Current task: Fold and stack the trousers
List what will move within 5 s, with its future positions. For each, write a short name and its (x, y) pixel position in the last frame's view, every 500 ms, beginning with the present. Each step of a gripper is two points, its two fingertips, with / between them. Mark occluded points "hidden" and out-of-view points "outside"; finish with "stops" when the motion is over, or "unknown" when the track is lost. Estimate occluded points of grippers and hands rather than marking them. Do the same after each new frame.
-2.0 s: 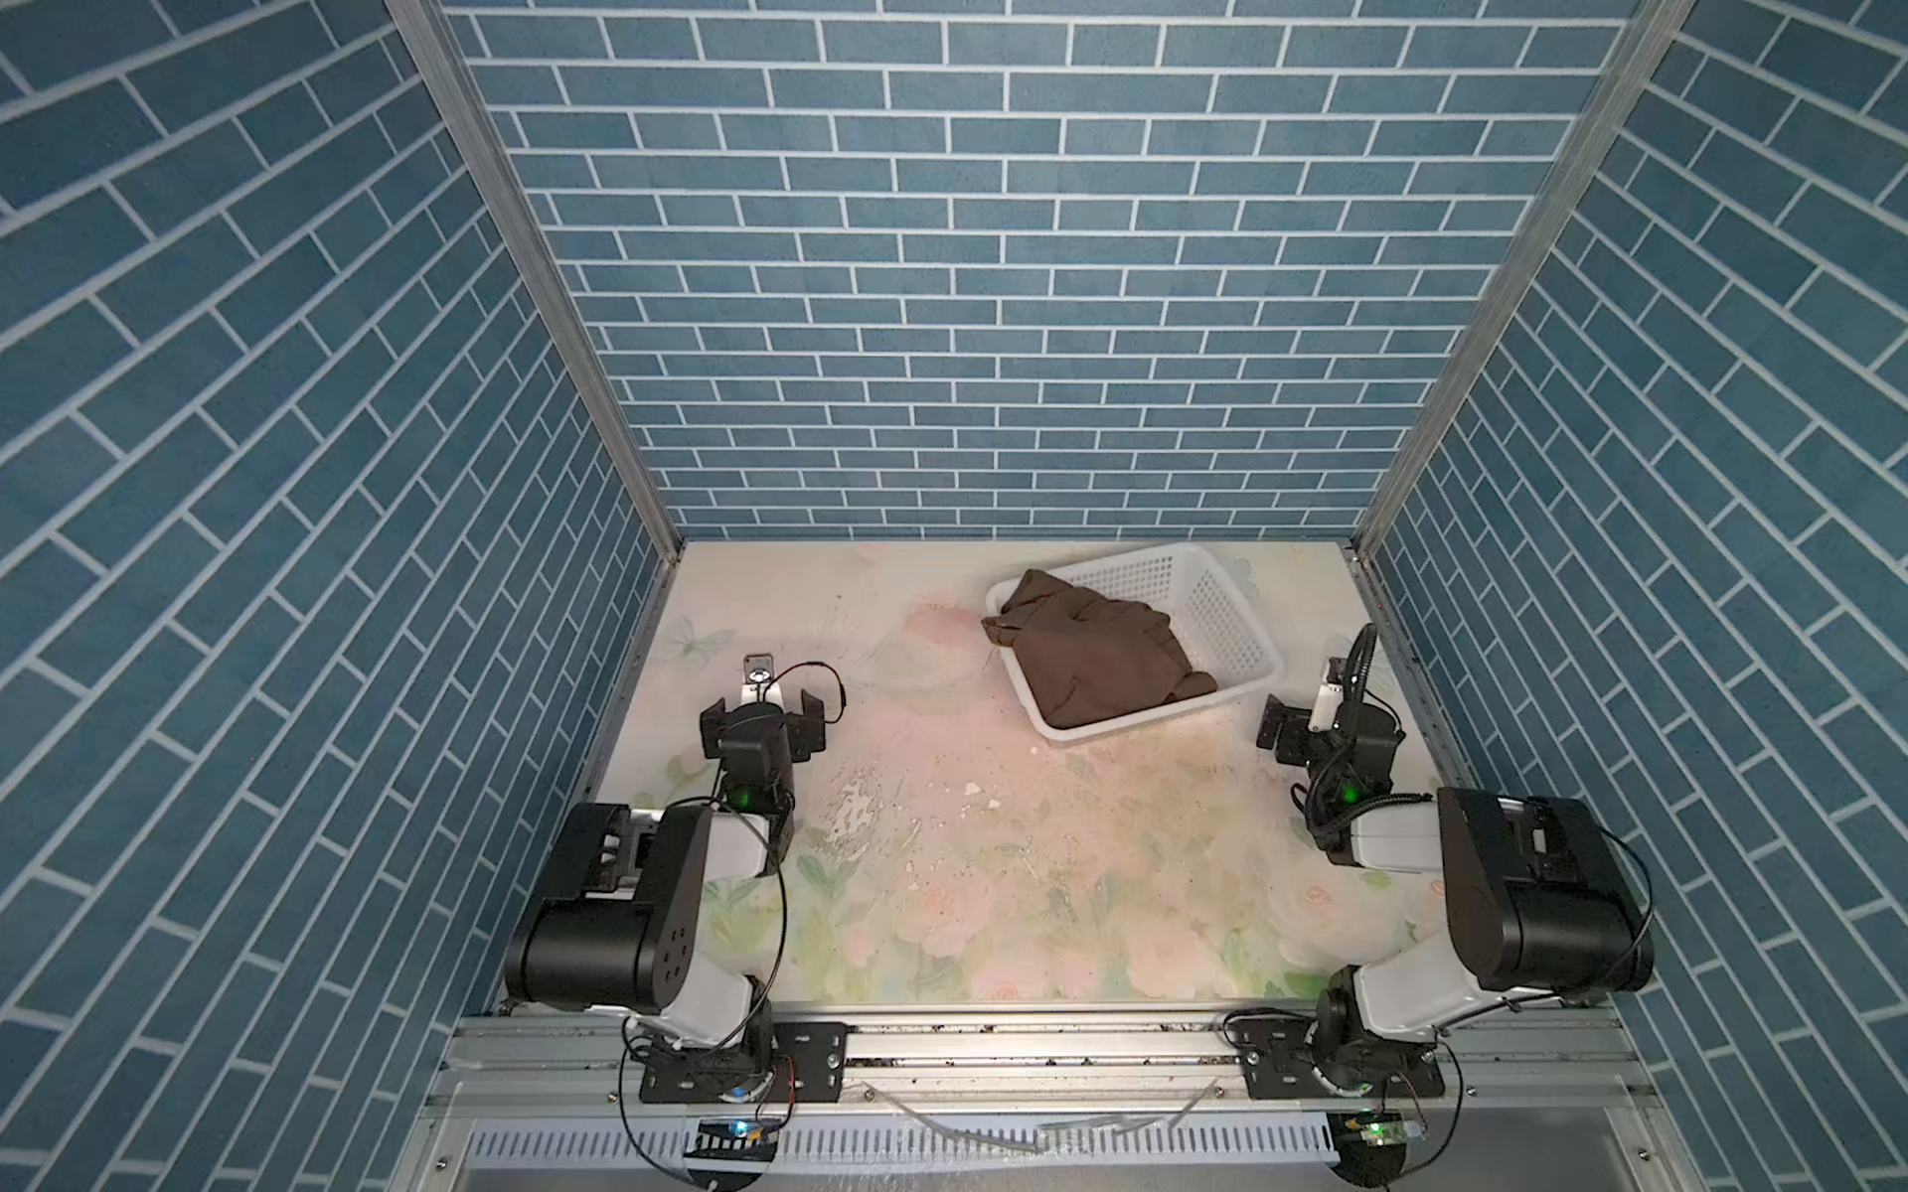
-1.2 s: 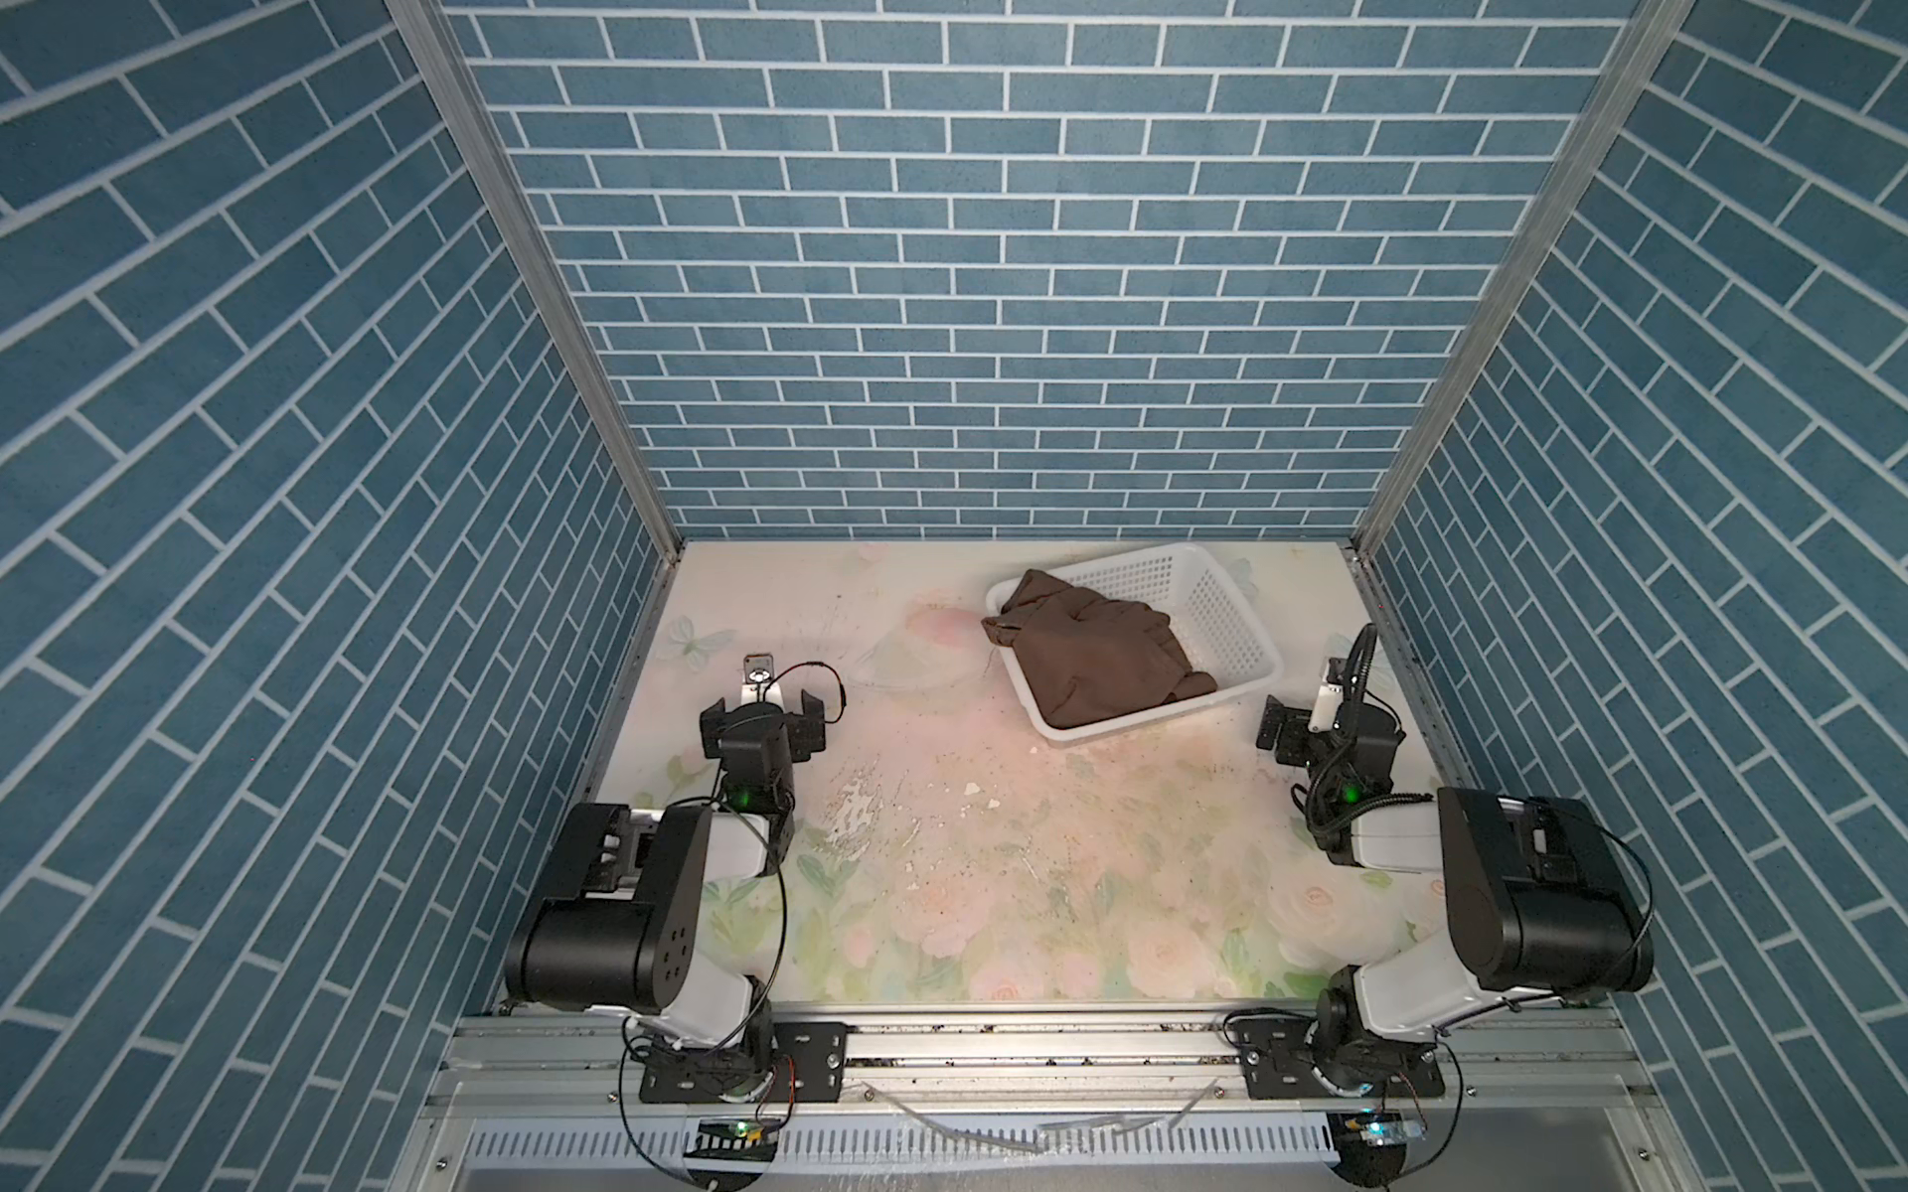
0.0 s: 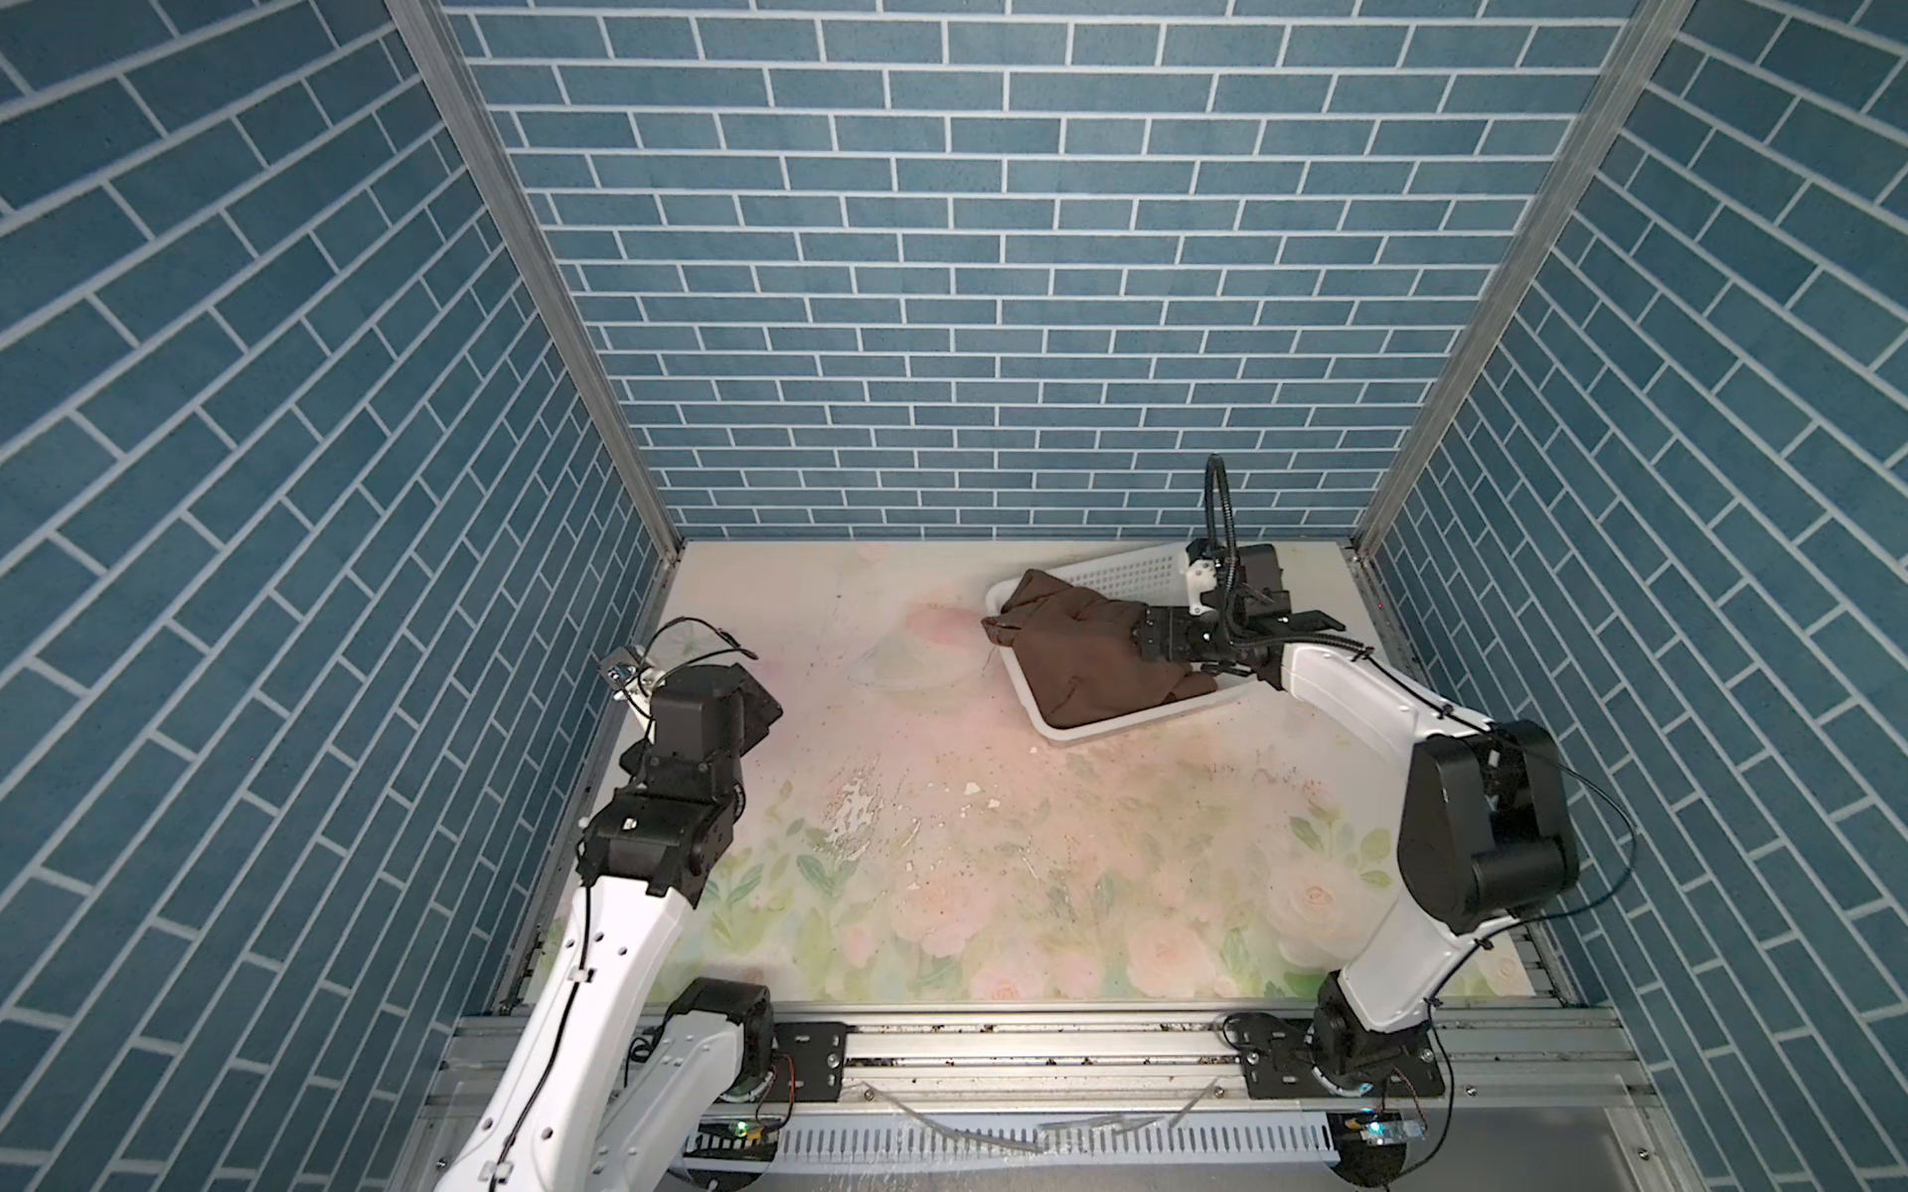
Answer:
brown trousers: (1094, 650) (1094, 650) (1117, 547) (948, 663) (900, 825) (900, 825) (900, 825) (900, 825) (900, 825) (900, 825) (928, 785)
white plastic basket: (1133, 641) (1130, 638) (1155, 619) (1170, 611) (1172, 611) (1177, 610) (1212, 601) (1272, 571) (1288, 566) stops
robot's left gripper: (670, 731)/(738, 677) (743, 774)/(800, 730) (768, 767)/(822, 724) (712, 746)/(777, 694) (736, 749)/(799, 702) (778, 734)/(835, 691) (778, 741)/(838, 703) (759, 754)/(821, 714) (746, 784)/(820, 742) (835, 837)/(916, 832) (951, 706)/(954, 707)
robot's right gripper: (1132, 632)/(1193, 632) (1125, 642)/(1131, 643) (1198, 495)/(1207, 495) (970, 565)/(996, 548) (1058, 624)/(1114, 604) (1055, 692)/(1104, 673) (1091, 649)/(1115, 643) (1151, 597)/(1174, 595) (1157, 587)/(1203, 584) (1136, 566)/(1200, 563) (1164, 631)/(1214, 633)

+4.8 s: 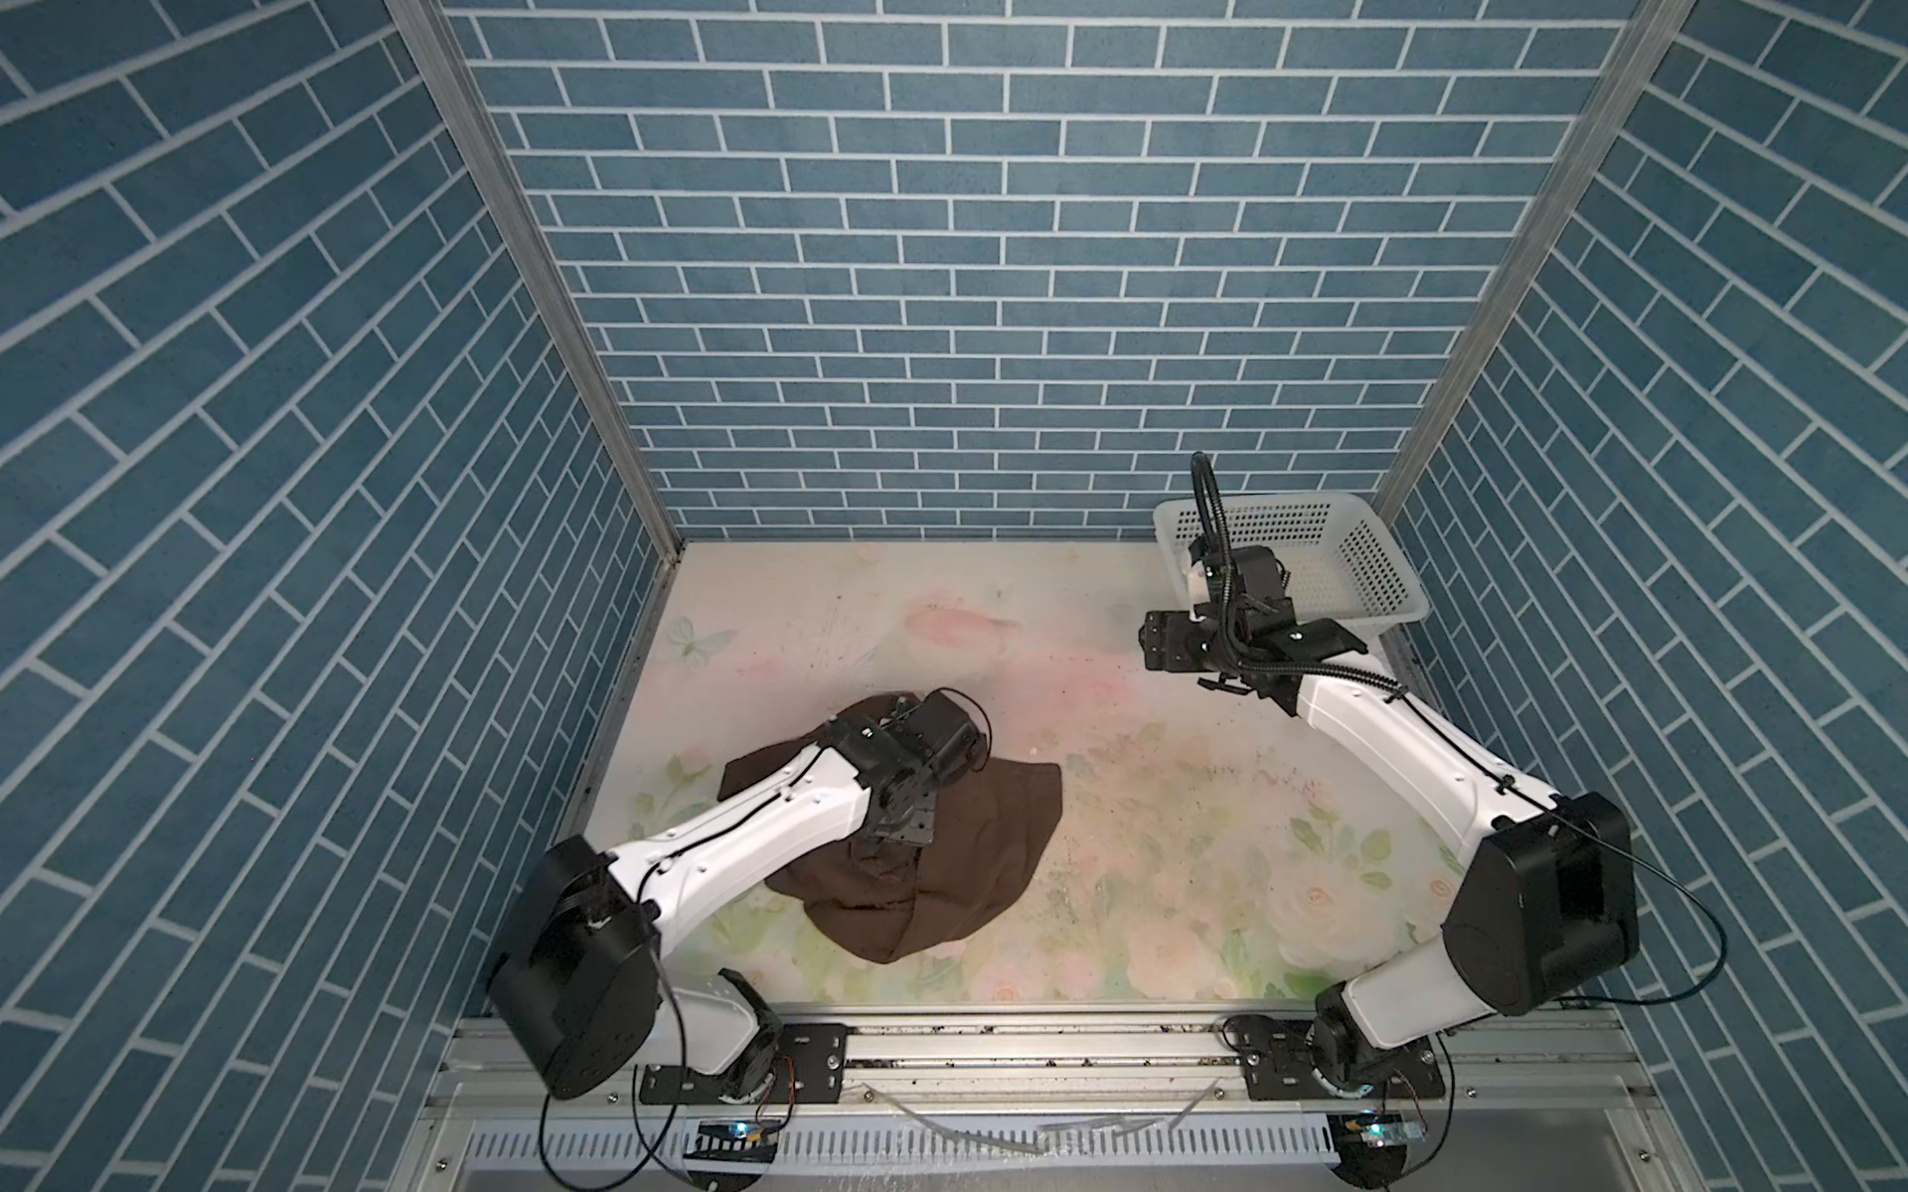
brown trousers: (900, 825) (969, 724) (900, 736) (915, 805) (917, 802) (918, 800) (918, 799) (918, 799) (918, 799) (902, 767) (882, 727)
robot's left gripper: (869, 813)/(906, 818) (1043, 512)/(1047, 512) (745, 560)/(748, 558) (736, 667)/(739, 664) (721, 699)/(724, 696) (690, 815)/(715, 787) (671, 851)/(723, 781) (714, 799)/(765, 746) (725, 764)/(753, 736) (736, 678)/(740, 675) (689, 475)/(693, 470)
robot's right gripper: (1141, 633)/(1199, 633) (1187, 619)/(1227, 620) (1082, 678)/(1138, 664) (1000, 825)/(1049, 790) (1082, 826)/(1083, 825) (1222, 771)/(1275, 779) (1057, 728)/(1105, 717) (1023, 751)/(1064, 743) (1044, 737)/(1048, 737) (1136, 658)/(1137, 658) (1030, 680)/(1080, 670)

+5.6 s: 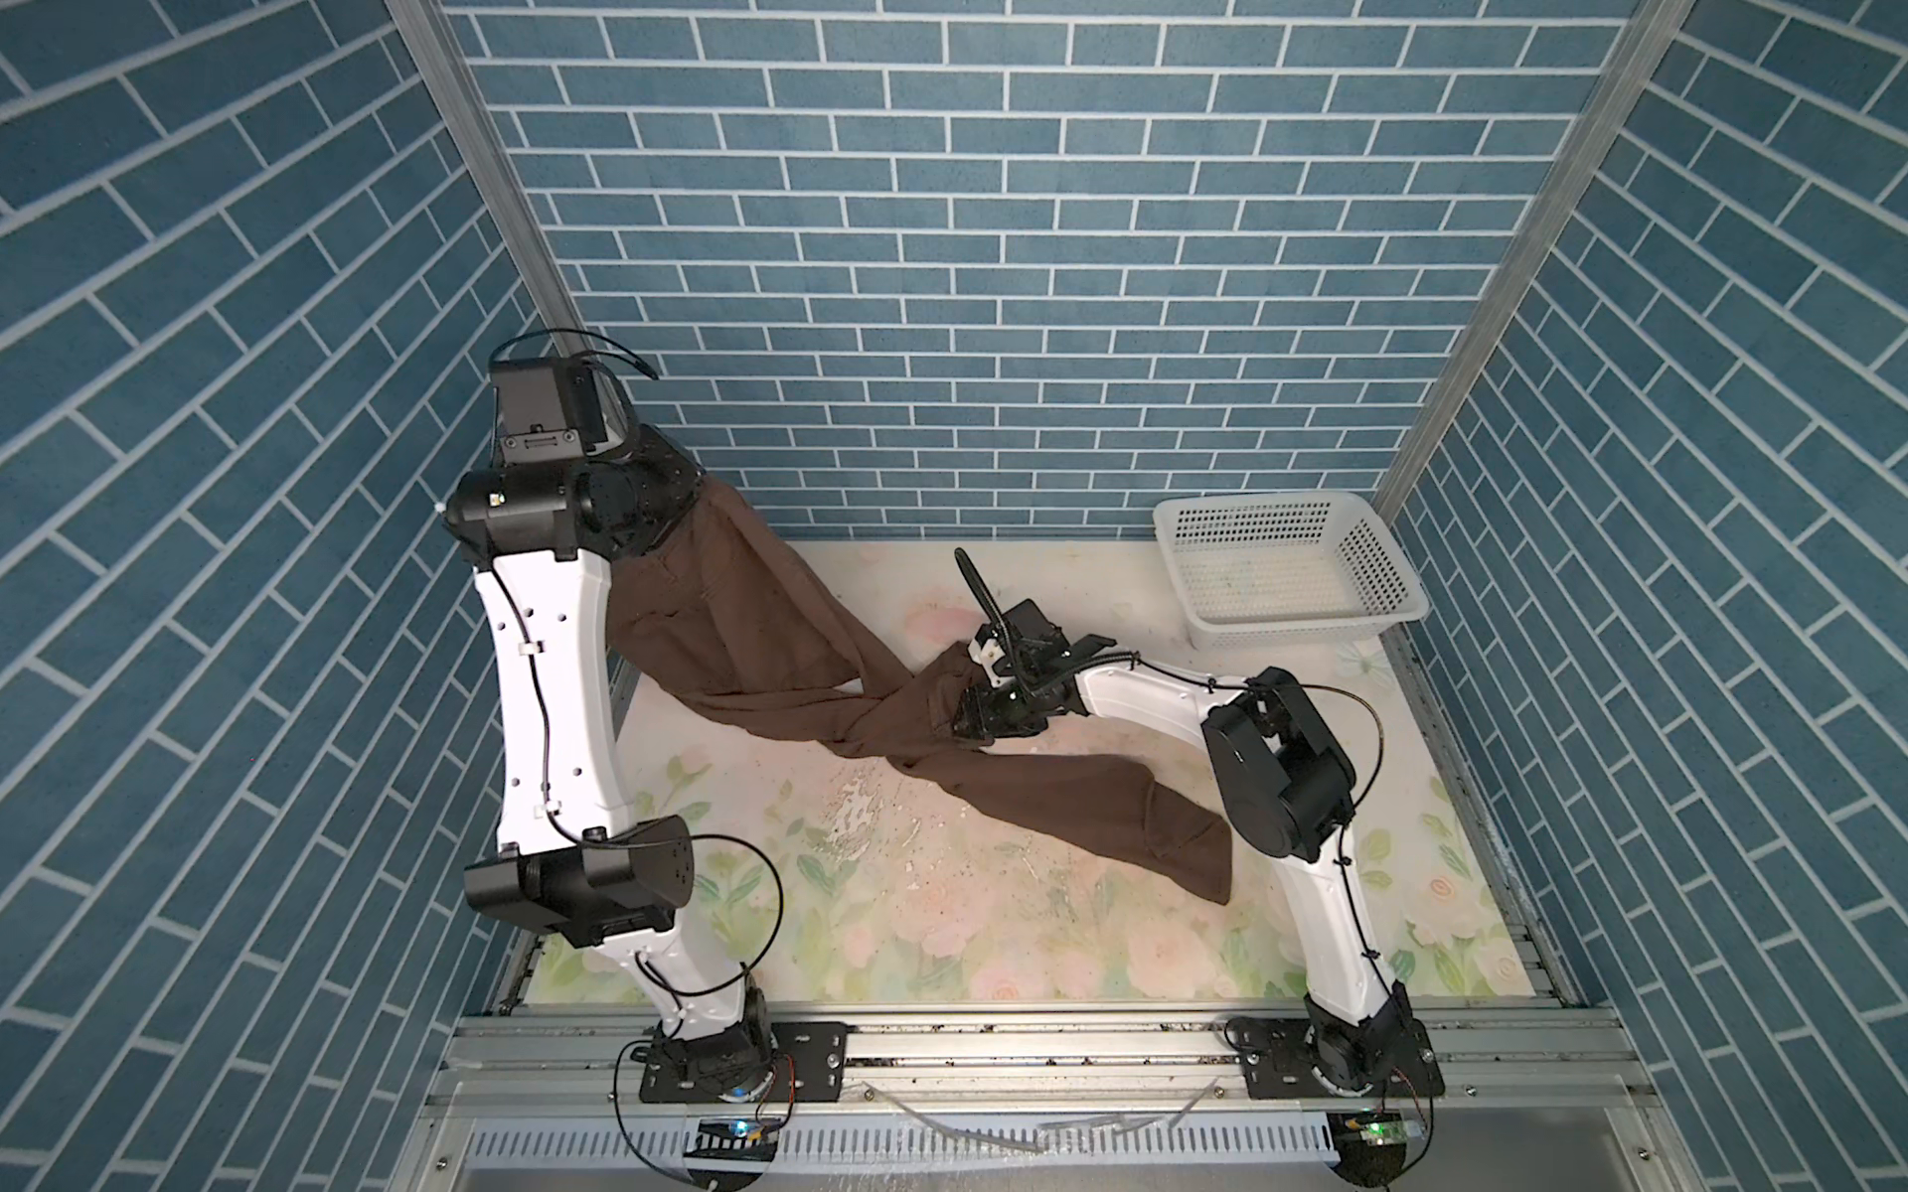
brown trousers: (859, 679) (859, 669) (859, 658) (859, 677) (859, 685) (846, 693) (844, 690) (846, 679) (914, 607) (941, 611) (970, 688)
robot's left gripper: (693, 485)/(697, 480) (652, 447)/(655, 442) (649, 471)/(652, 465) (642, 457)/(644, 451) (655, 491)/(658, 485) (622, 501)/(625, 495) (613, 499)/(615, 494) (628, 506)/(630, 500) (658, 362)/(659, 357) (641, 480)/(642, 475) (657, 570)/(658, 565)
robot's right gripper: (952, 729)/(985, 727) (1101, 506)/(1104, 506) (1230, 661)/(1234, 662) (1117, 826)/(1168, 811) (1068, 695)/(1112, 684) (1041, 678)/(1084, 671) (1098, 690)/(1141, 691) (1101, 599)/(1103, 599) (1317, 338)/(1319, 338) (1438, 609)/(1440, 611) (1431, 694)/(1433, 696)

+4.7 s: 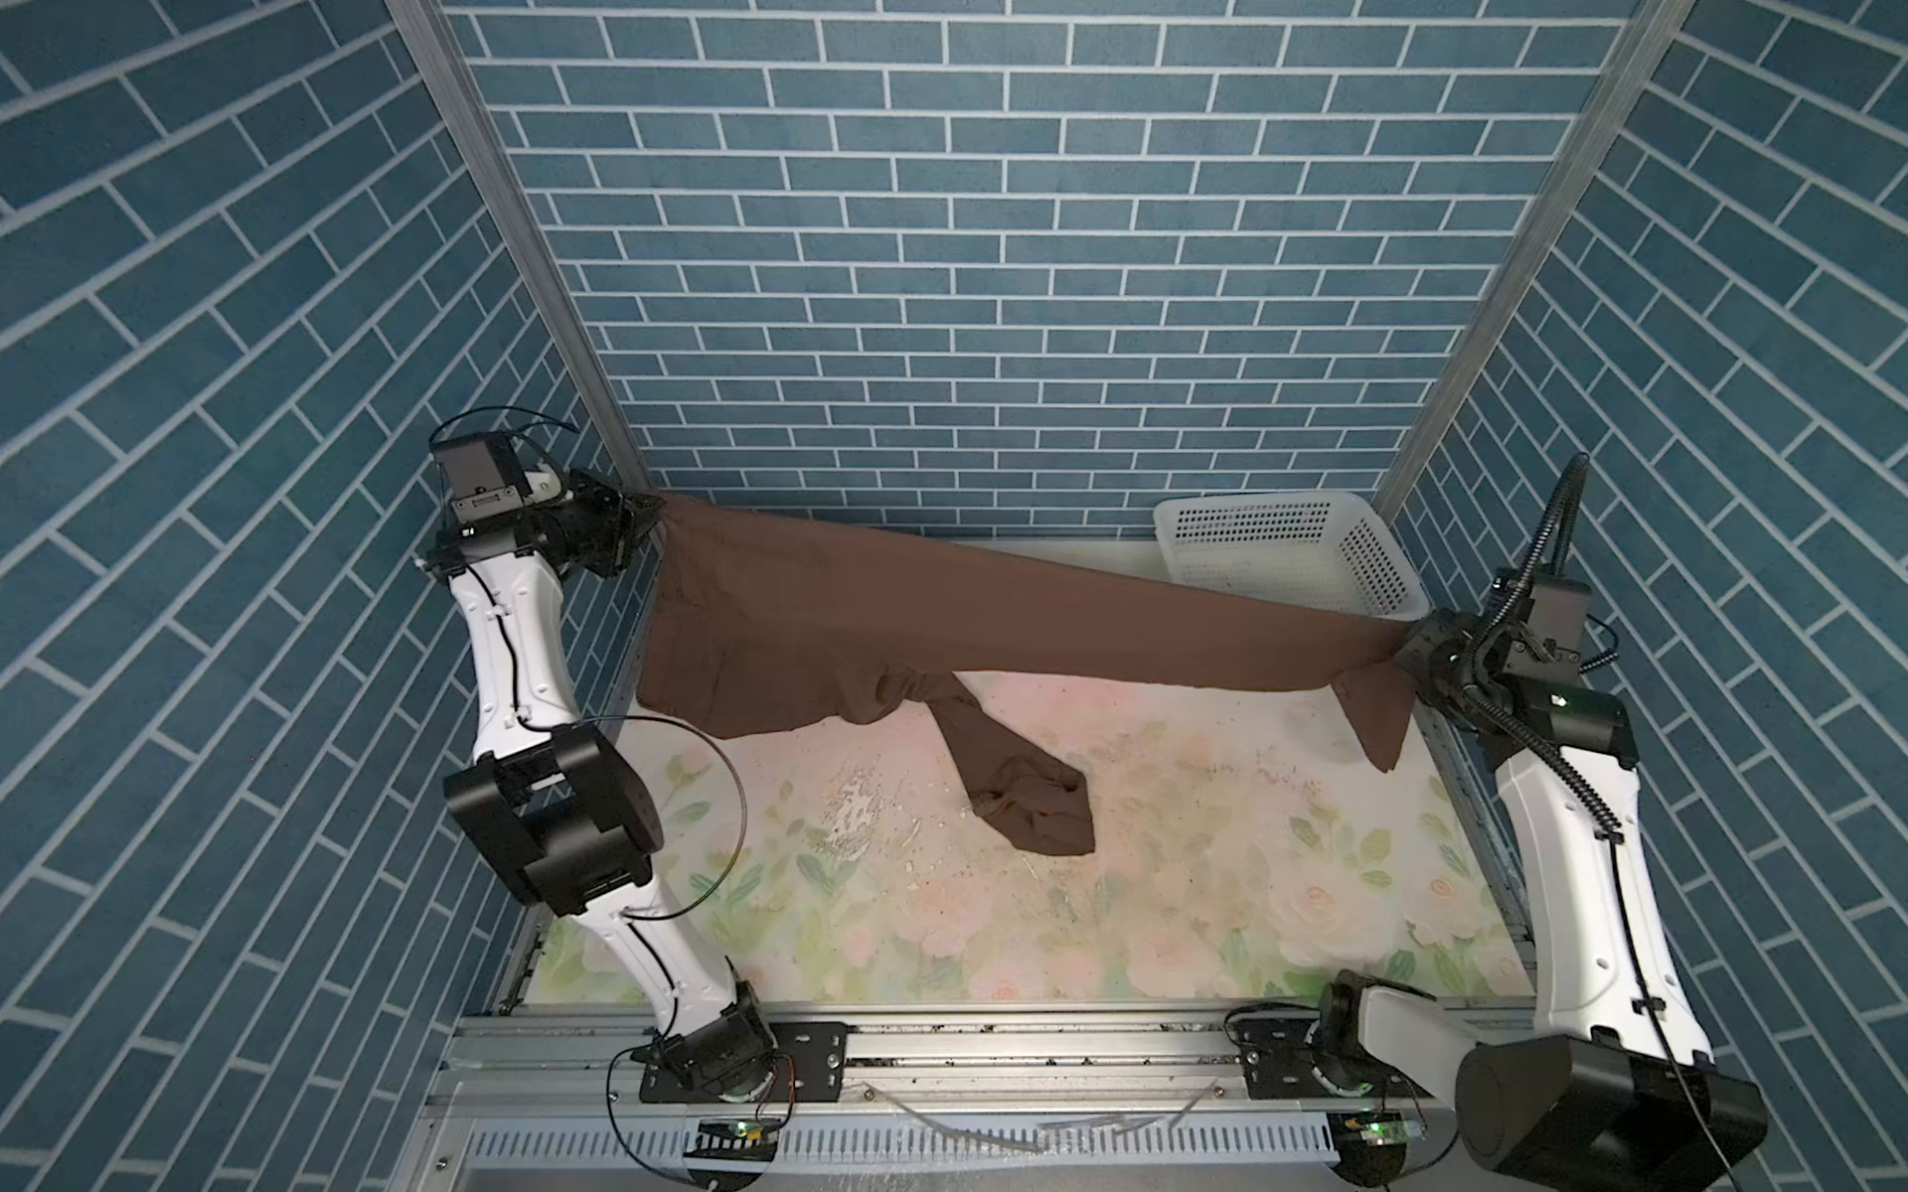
brown trousers: (936, 638) (992, 722) (966, 788) (952, 799) (948, 802) (948, 802) (948, 802) (948, 802) (948, 784) stops
robot's left gripper: (655, 506)/(655, 501) (621, 632)/(624, 627) (631, 830)/(632, 824) (604, 867)/(618, 816) (605, 825)/(606, 825) (684, 774)/(711, 724) (698, 787)/(728, 740) (717, 802)/(740, 764) (722, 801)/(742, 768) (726, 800)/(746, 768) (731, 802)/(741, 786)
robot's right gripper: (1429, 645)/(1431, 646) (1441, 717)/(1443, 718) (1400, 805)/(1402, 807) (1389, 795)/(1430, 838) (1435, 715)/(1459, 735) (1089, 719)/(1121, 714) (993, 737)/(1027, 729) (1002, 749)/(1007, 747) (1005, 580)/(1006, 579) (1118, 662)/(1160, 647) (1094, 651)/(1154, 633)

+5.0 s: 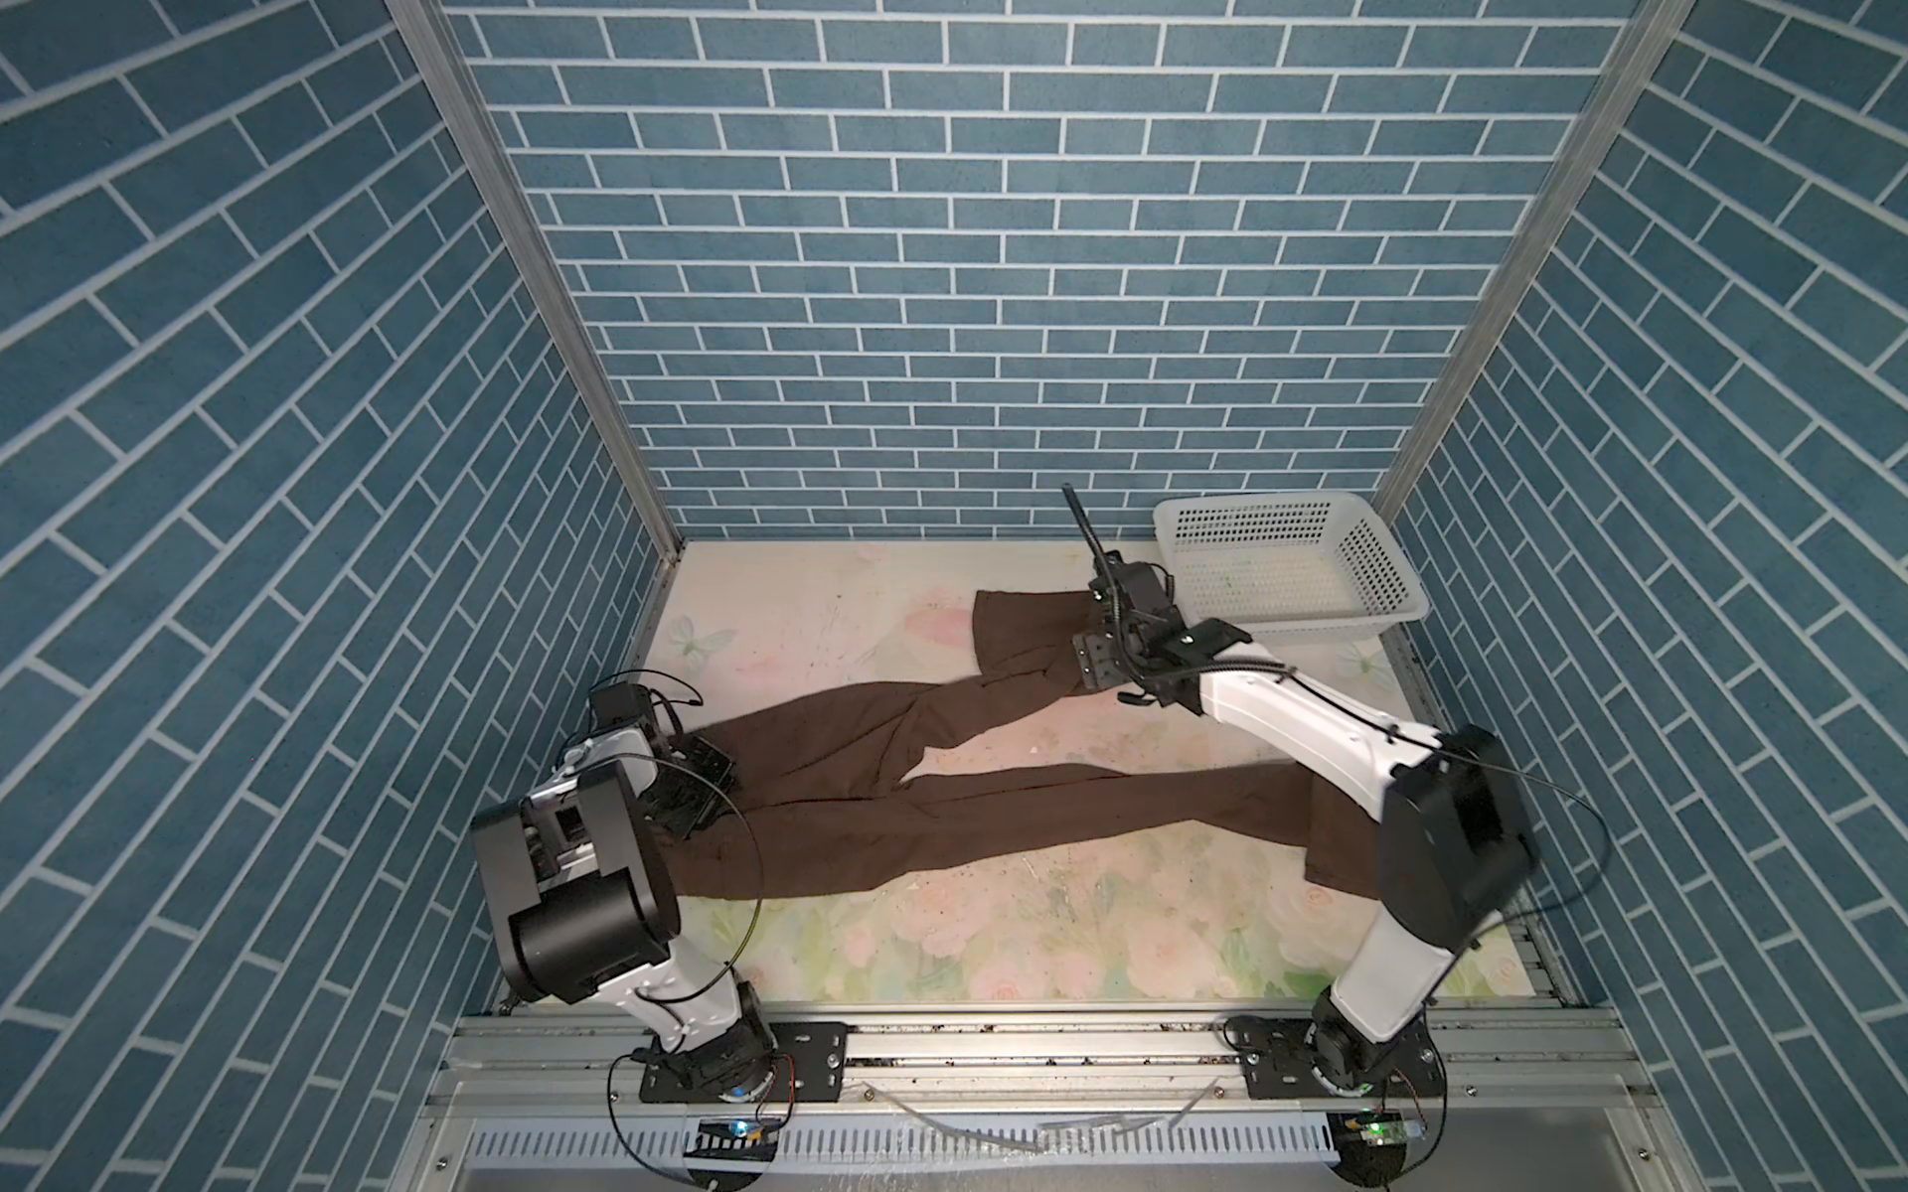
brown trousers: (954, 775) (954, 788) (952, 789) (948, 805) (946, 809) (943, 814) (942, 817) (946, 815) (960, 808) stops
robot's left gripper: (732, 804)/(740, 790) (730, 837)/(732, 833) (726, 840)/(726, 839) (709, 847)/(709, 847) stops
robot's right gripper: (1089, 649)/(1147, 632) (1089, 631)/(1132, 634) (1057, 582)/(1058, 582) (1159, 665)/(1198, 670) (1127, 658)/(1178, 650) (1036, 690)/(1082, 671) (1038, 707)/(1060, 696) (1075, 565)/(1077, 565) (1305, 766)/(1363, 791) (1233, 736)/(1278, 746) (1239, 772)/(1243, 774)

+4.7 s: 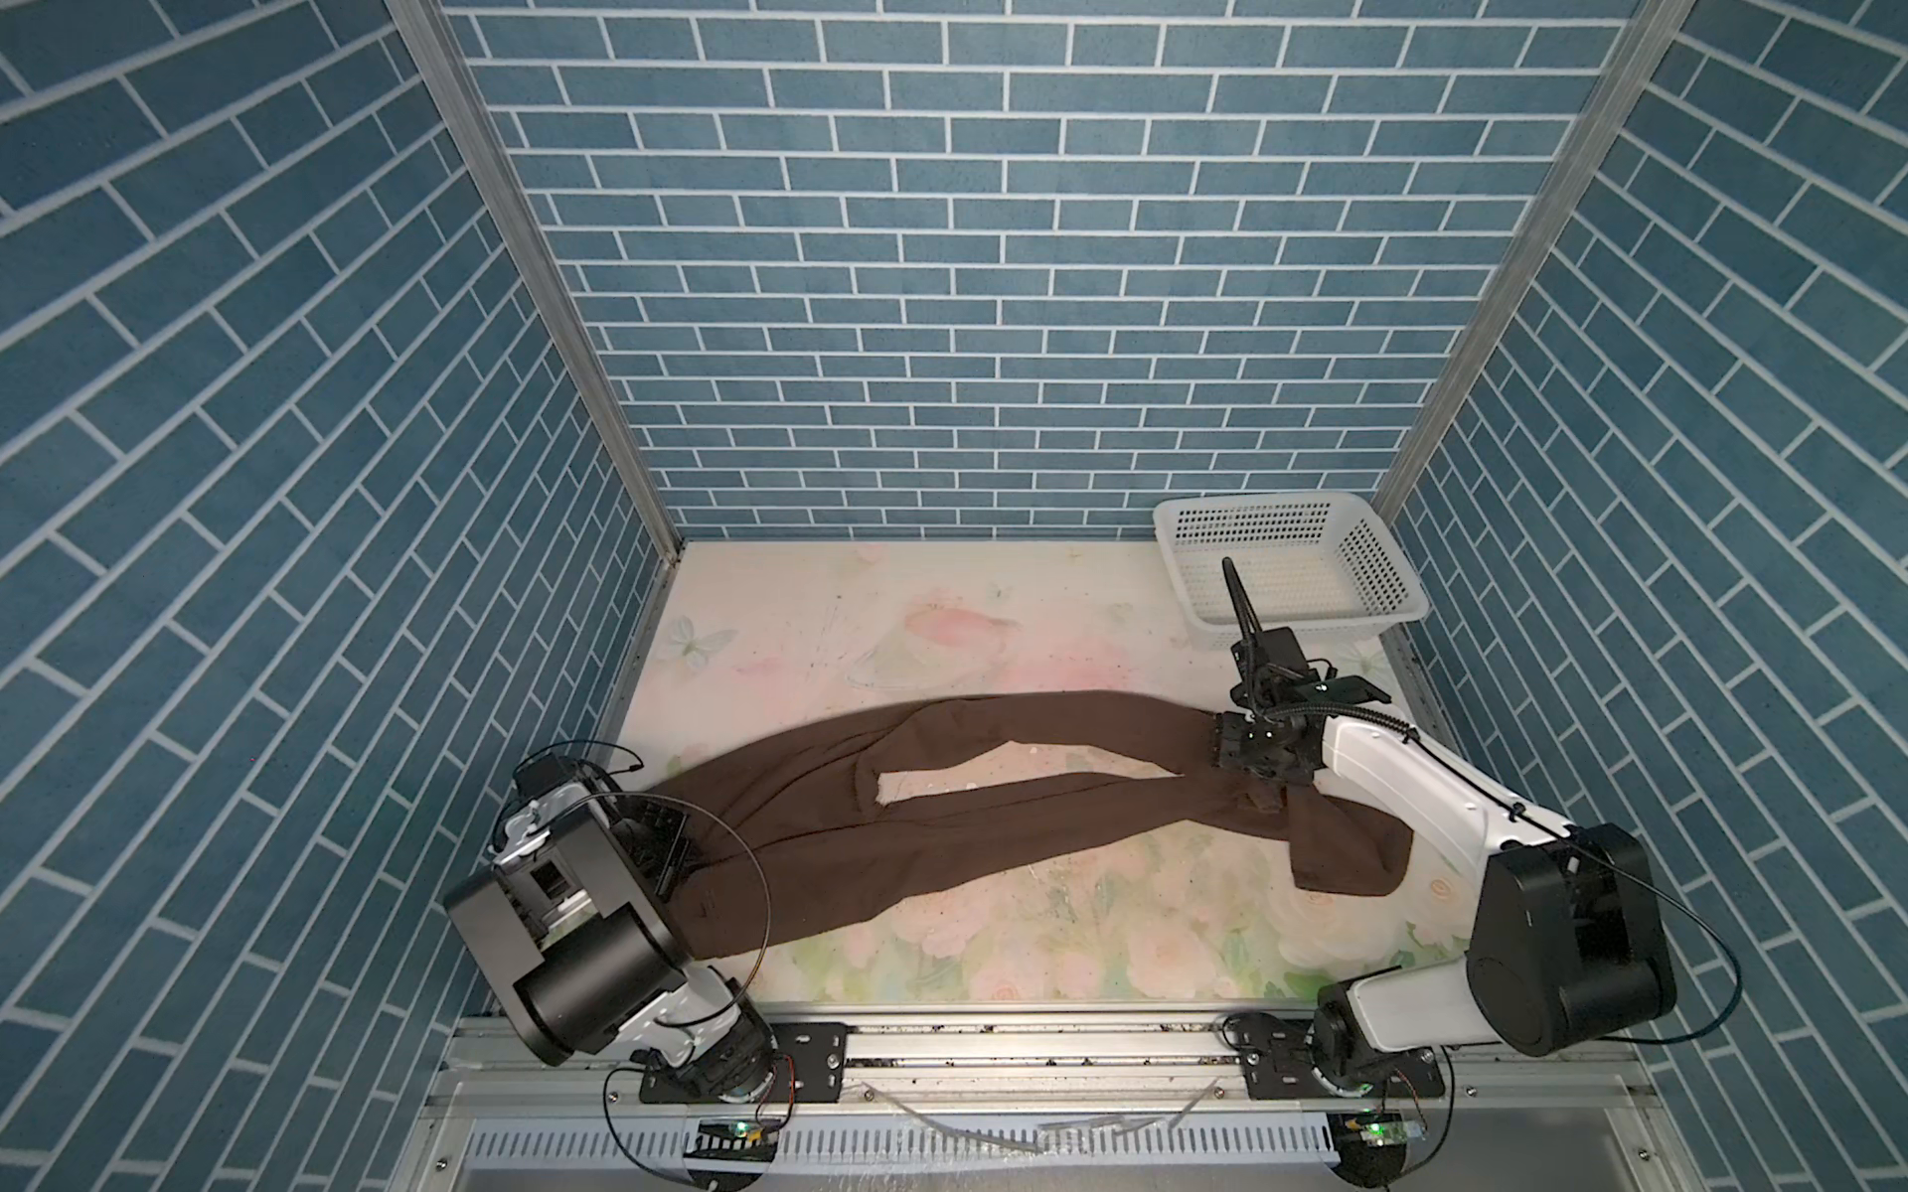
brown trousers: (960, 808) (960, 801) (964, 787) (974, 793) (986, 799) (996, 796) (998, 782) (1000, 768) (1002, 760) (1002, 760) (984, 771)
robot's left gripper: (701, 858)/(702, 856) (702, 853)/(703, 852) (669, 801)/(670, 800) (693, 841)/(697, 832) (698, 765)/(735, 726) (727, 791)/(759, 763) (736, 661)/(739, 659) (728, 672)/(764, 642) (737, 783)/(782, 744) (767, 766)/(768, 765) (741, 856)/(741, 855)
robot's right gripper: (1216, 756)/(1270, 767) (1259, 757)/(1261, 758) (1319, 591)/(1321, 592) (1352, 779)/(1354, 780) (1382, 741)/(1410, 773) (1303, 716)/(1345, 742) (1321, 746)/(1365, 773) (1287, 799)/(1327, 822) (1228, 767)/(1265, 782) (1243, 762)/(1282, 776) (1224, 758)/(1262, 771)

